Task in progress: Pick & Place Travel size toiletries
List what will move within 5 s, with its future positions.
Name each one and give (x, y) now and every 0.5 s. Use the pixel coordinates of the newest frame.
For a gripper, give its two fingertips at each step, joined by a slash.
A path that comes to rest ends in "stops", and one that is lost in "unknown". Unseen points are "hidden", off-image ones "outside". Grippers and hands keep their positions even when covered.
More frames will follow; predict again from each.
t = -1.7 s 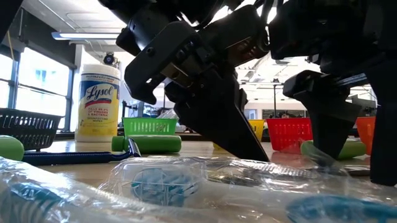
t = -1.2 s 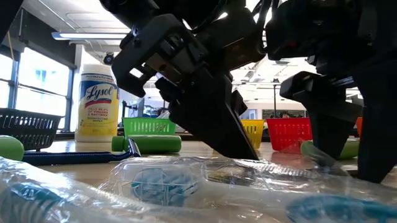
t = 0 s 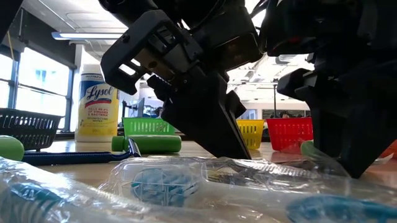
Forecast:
black comb in clear wrapper: (306, 167) (305, 165) (303, 164) (300, 162) (293, 156) (286, 154) (288, 156) (290, 159) (292, 162) (296, 164) (298, 166)
robot's left gripper: (234, 175)/(234, 175) (239, 160)/(239, 160) (245, 149)/(245, 149) (248, 145)/(248, 145) (252, 124)/(252, 124) (249, 124)/(249, 124) (225, 121)/(225, 121) (202, 129)/(202, 129) (261, 100)/(261, 100) (258, 136)/(255, 143) (252, 144)/(242, 157)
robot's right gripper: (307, 192)/(297, 183) (298, 188)/(289, 180) (287, 184)/(279, 175) (292, 184)/(286, 178) (298, 172)/(293, 168) (299, 161)/(295, 159) (305, 152)/(301, 151) (304, 146)/(300, 145) (293, 143)/(282, 140) (302, 171)/(284, 163) (331, 171)/(313, 174)

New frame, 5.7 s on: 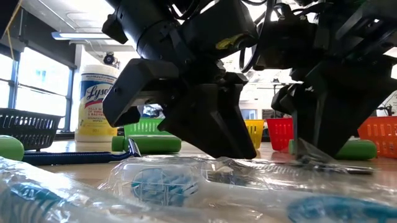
black comb in clear wrapper: (298, 167) (300, 167) (297, 159) (294, 156) (294, 151) (295, 146) (293, 89) (297, 67) (309, 96) (316, 114) hidden
robot's left gripper: (248, 159)/(237, 168) (241, 165)/(240, 166) (209, 135)/(208, 135) (201, 119)/(200, 119) (197, 122)/(196, 122) (178, 111)/(177, 111) (89, 9)/(88, 9) outside (51, 2)/(51, 2) stops
robot's right gripper: (310, 167)/(297, 166) (320, 164)/(301, 162) (324, 158)/(305, 152) (322, 182)/(304, 170) (316, 188)/(310, 183) (318, 157)/(317, 157) (292, 53)/(292, 53) (322, 86)/(322, 86) (338, 106)/(338, 106) (335, 120)/(336, 120) (323, 118)/(331, 122)

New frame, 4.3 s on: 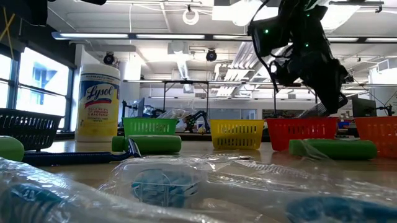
robot's left gripper: (51, 4)/(51, 4) (51, 3)/(51, 3) (52, 1)/(51, 1) (100, 29)/(99, 29) (97, 23)/(97, 23) outside (107, 53)/(107, 53) (127, 58)/(127, 58) (140, 61)/(140, 61) (146, 47)/(146, 47) (135, 21)/(135, 21)
robot's right gripper: (336, 115)/(336, 115) (329, 120)/(334, 120) (304, 103)/(313, 112) (242, 56)/(251, 56) outside outside outside (288, 17)/(288, 18) (291, 25)/(291, 25) (289, 34)/(289, 34) (291, 28)/(291, 28)

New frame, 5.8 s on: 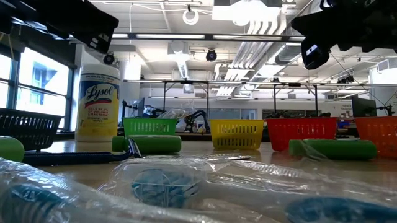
robot's left gripper: (120, 13)/(120, 13) outside (127, 30)/(125, 27) (129, 50)/(121, 42) (127, 56)/(119, 49) (128, 52)/(121, 45) stops
robot's right gripper: (292, 23)/(292, 23) (290, 21)/(290, 22) (289, 29)/(289, 29) (305, 53)/(305, 53) outside outside outside outside outside outside outside

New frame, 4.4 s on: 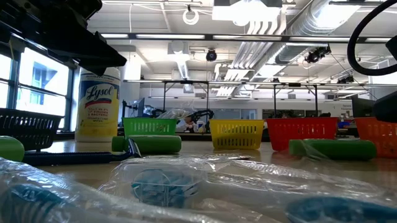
black item in clear plastic bag: hidden hidden (388, 57) (387, 80) (385, 103) (384, 106) (384, 107) hidden hidden (386, 86) (378, 114)
robot's right gripper: outside outside (394, 21)/(394, 21) (375, 52)/(375, 52) (377, 82)/(377, 82) (372, 92)/(372, 92) (364, 98)/(364, 98) outside outside (395, 80)/(395, 80) (364, 101)/(363, 102)

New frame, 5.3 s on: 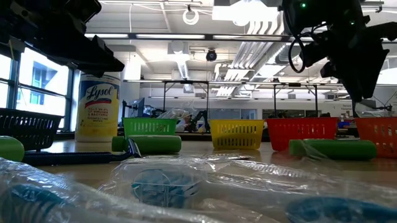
small green bottle: (147, 144) (147, 144) (147, 144) (147, 144) (147, 144) (147, 144) (147, 144) (147, 144) (147, 144) (153, 126) (161, 104)
robot's left gripper: (126, 58)/(118, 52) (126, 58)/(118, 52) (126, 58)/(118, 52) (126, 59)/(118, 52) (126, 59)/(118, 52) (127, 57)/(119, 51) (131, 53)/(124, 47) (138, 85)/(135, 80) (155, 116)/(156, 113) (158, 142)/(157, 143) (156, 146)/(155, 147)
robot's right gripper: (370, 101)/(361, 103) (372, 100)/(363, 98) (389, 112)/(389, 112) outside outside outside (306, 1)/(305, 1) (336, 1)/(336, 1) outside outside (346, 1)/(345, 1)

